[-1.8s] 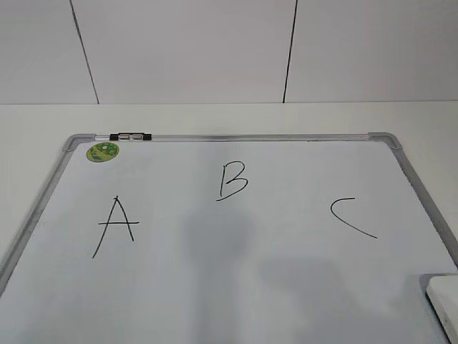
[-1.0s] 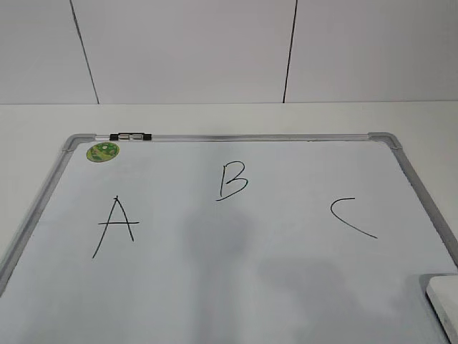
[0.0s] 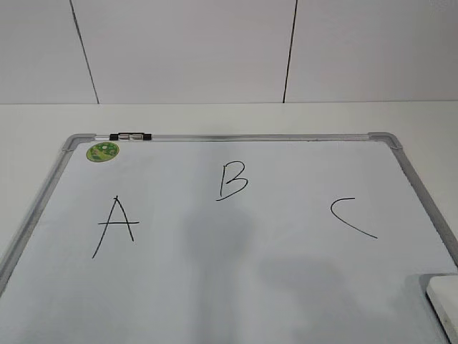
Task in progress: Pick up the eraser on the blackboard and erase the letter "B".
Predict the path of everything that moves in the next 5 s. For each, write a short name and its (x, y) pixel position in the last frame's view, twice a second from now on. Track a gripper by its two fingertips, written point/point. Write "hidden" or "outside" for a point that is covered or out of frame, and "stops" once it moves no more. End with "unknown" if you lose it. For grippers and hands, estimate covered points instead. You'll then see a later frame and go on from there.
left gripper: outside outside outside outside (4, 207)/(0, 206) (20, 217)/(2, 215) (26, 226)/(6, 225) (27, 232)/(10, 232) (26, 232)/(14, 232) stops

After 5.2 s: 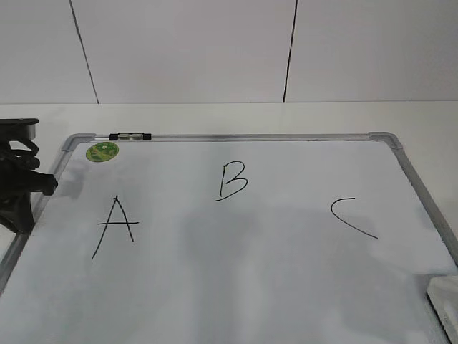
white eraser: (455, 312) (455, 312) (455, 312) (457, 314) (457, 306) (457, 306) (457, 305) (457, 301) (457, 296) (454, 277) (429, 249)
right gripper: outside outside (457, 334)/(457, 322) (449, 341)/(457, 329) (454, 331)/(457, 320) (456, 335)/(457, 323) (457, 335)/(457, 323) (457, 328)/(457, 316) (457, 321)/(457, 309) (450, 299)/(457, 287) (410, 255)/(446, 243)

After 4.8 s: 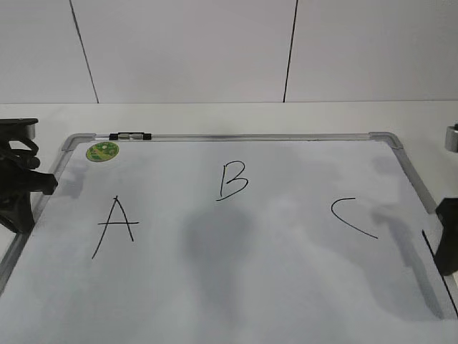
white eraser: (452, 264) (395, 227) (338, 202) (282, 176) (261, 171) (259, 173) (226, 190) (200, 207) (256, 173) (274, 164) (213, 195)
left gripper: (25, 232)/(18, 232) (25, 232)/(18, 232) (25, 232)/(18, 232) (25, 232)/(18, 232) (25, 232)/(18, 232) (24, 233)/(17, 233) (21, 236)/(14, 236) (19, 238)/(12, 238) (20, 238)/(13, 238) (19, 239)/(12, 239) (17, 241)/(10, 241)
right gripper: (442, 274)/(457, 262) (363, 228)/(427, 216) (311, 203)/(365, 191) (259, 177)/(304, 166) (239, 174)/(280, 162) (237, 178)/(278, 165) (204, 195)/(245, 178) (175, 212)/(218, 192) (234, 175)/(275, 165) (253, 166)/(294, 158) (189, 200)/(231, 182)

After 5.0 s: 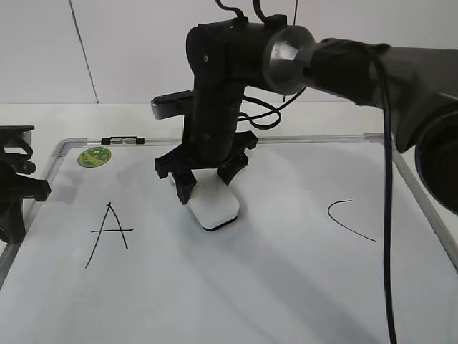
white eraser: (208, 197) (243, 174) (258, 167) (293, 123) (390, 176) (440, 196) (427, 216) (427, 218) (427, 220) (427, 220) (423, 222)
right gripper: (184, 203)/(226, 184) (221, 177)/(263, 166) (237, 168)/(278, 161) (267, 122)/(318, 112) (359, 176)/(417, 166) (410, 197)/(457, 190) (397, 216)/(456, 211) (398, 220)/(455, 214) (399, 222)/(455, 216) stops

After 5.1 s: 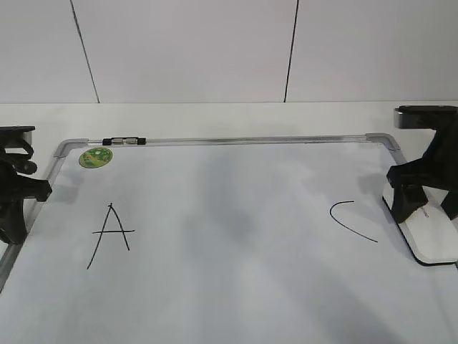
left gripper: (17, 243)/(10, 243) (17, 243)/(10, 243) (10, 242)/(6, 242) (3, 241)/(2, 241) outside outside outside outside outside outside outside
right gripper: (398, 222)/(452, 219) (404, 196)/(456, 194) (407, 178)/(457, 177) (410, 161)/(457, 159) outside outside outside outside outside outside outside

